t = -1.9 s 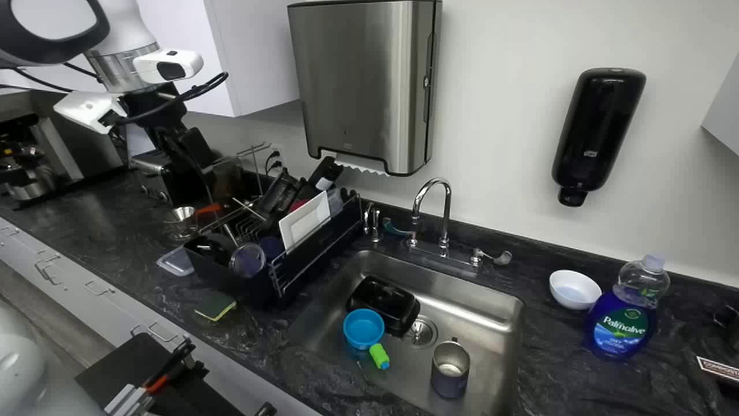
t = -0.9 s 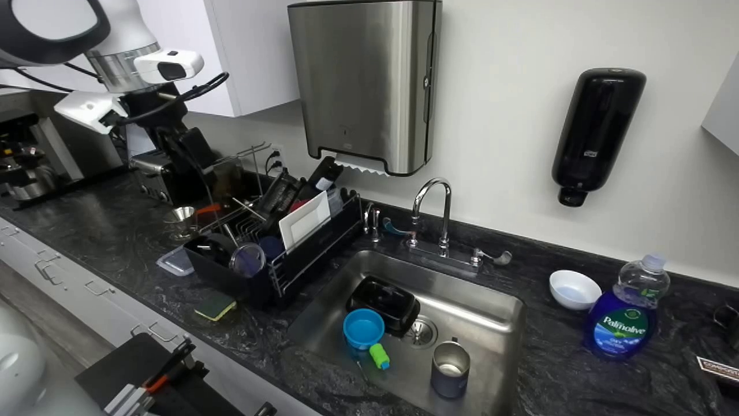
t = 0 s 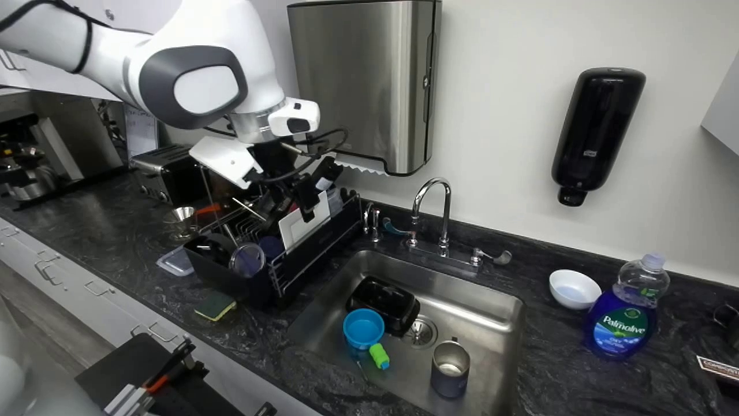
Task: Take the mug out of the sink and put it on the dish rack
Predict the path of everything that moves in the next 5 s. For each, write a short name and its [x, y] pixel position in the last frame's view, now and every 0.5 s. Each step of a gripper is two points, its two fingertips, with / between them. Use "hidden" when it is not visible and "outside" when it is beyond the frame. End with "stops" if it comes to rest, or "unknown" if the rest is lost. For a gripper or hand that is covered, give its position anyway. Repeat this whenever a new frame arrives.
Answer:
gripper: [311, 217]/[282, 201] [354, 235]/[324, 221] [409, 252]/[375, 236] [428, 261]/[392, 244] [428, 261]/[392, 244] [428, 261]/[392, 244] [424, 264]/[391, 246] [432, 272]/[400, 257] [484, 299]/[444, 284] [484, 298]/[444, 283] [485, 307]/[445, 293]

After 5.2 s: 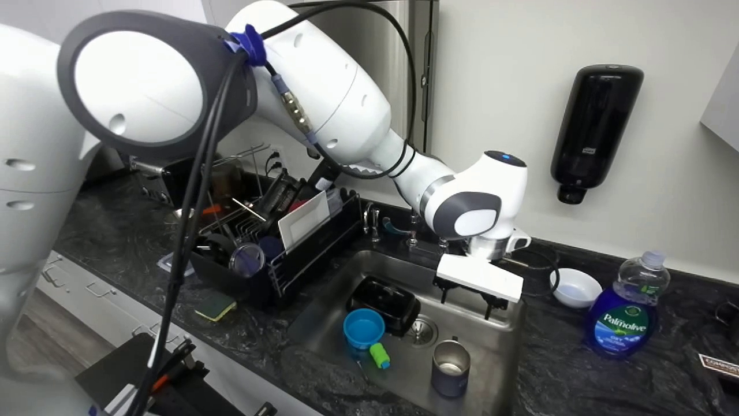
gripper: [487, 316]/[447, 303] [492, 333]/[452, 322] [496, 338]/[458, 331] [493, 346]/[456, 339] [490, 353]/[453, 346] [488, 358]/[451, 351] [487, 358]/[450, 352] [487, 360]/[451, 355] [487, 360]/[451, 355] [487, 364]/[450, 358] [486, 367]/[450, 362]

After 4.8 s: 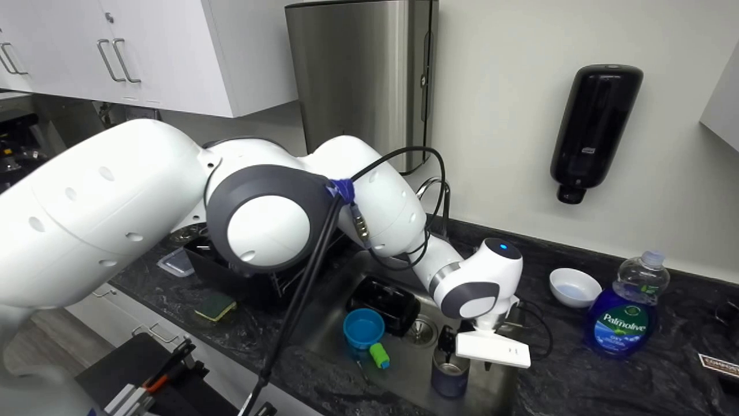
dark blue steel mug: [450, 369] [450, 369] [450, 369] [449, 364] [449, 359] [443, 352] [425, 339] [405, 328] [394, 327] [390, 323] [365, 293]
gripper: [486, 366]/[450, 361] [483, 369]/[454, 365] [474, 369]/[463, 368] [469, 369]/[466, 369] [470, 364]/[468, 364] [467, 355]/[464, 355] [447, 340]/[445, 340] [426, 328]/[423, 328] [419, 330]/[416, 330] [419, 331]/[416, 331] [389, 294]/[386, 294]

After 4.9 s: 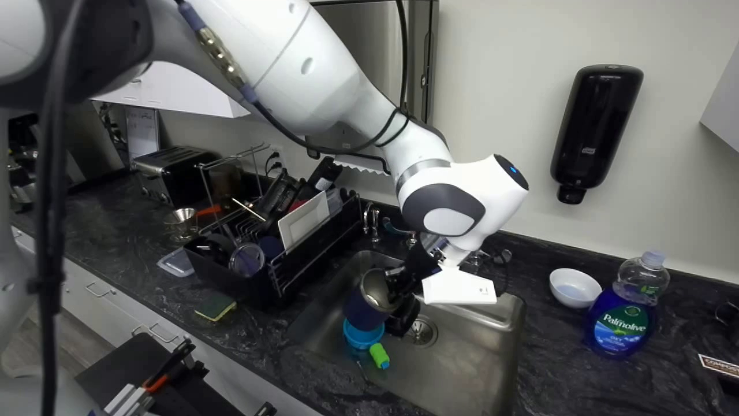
dark blue steel mug: [371, 298] [327, 263] [296, 233] [272, 210] [246, 201] [228, 197] [222, 196] [238, 199] [241, 203] [240, 203] [192, 206]
gripper: [395, 302]/[393, 302] [351, 263]/[348, 263] [317, 236]/[315, 236] [299, 213]/[296, 214] [273, 207]/[270, 207] [256, 201]/[253, 201] [243, 199]/[240, 199] [262, 199]/[259, 199] [264, 206]/[261, 206] [264, 206]/[261, 207] [218, 208]/[215, 209]

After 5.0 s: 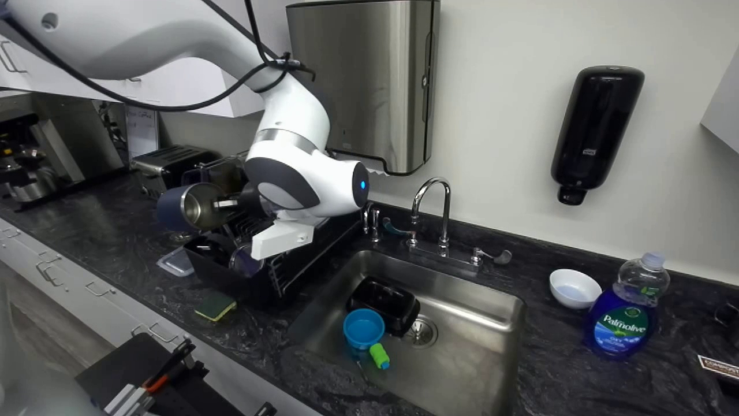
dark blue steel mug: [192, 206] [144, 183] [150, 184] [158, 186] [163, 187] [167, 187] [172, 188] [181, 188] [190, 187] [195, 188] [197, 190]
gripper: [218, 208]/[215, 209] [174, 185]/[171, 186] [163, 186]/[159, 187] [194, 191]/[191, 192] [189, 196]/[186, 197] [190, 192]/[188, 192] [201, 191]/[199, 192] [206, 191]/[203, 191] [215, 189]/[212, 189] [218, 190]/[216, 190] [221, 193]/[218, 193]

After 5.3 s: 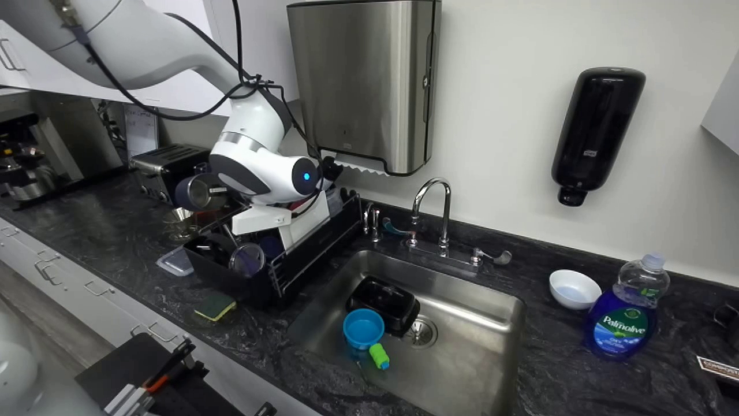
gripper: [222, 194]/[220, 194] [222, 194]/[220, 195] [222, 195]/[220, 195] [232, 196]/[211, 198] [239, 198]/[206, 201] [249, 199]/[217, 203] [264, 197]/[231, 201] [269, 174]/[234, 179] [270, 145]/[230, 152] [290, 148]/[248, 158] [334, 170]/[293, 180]

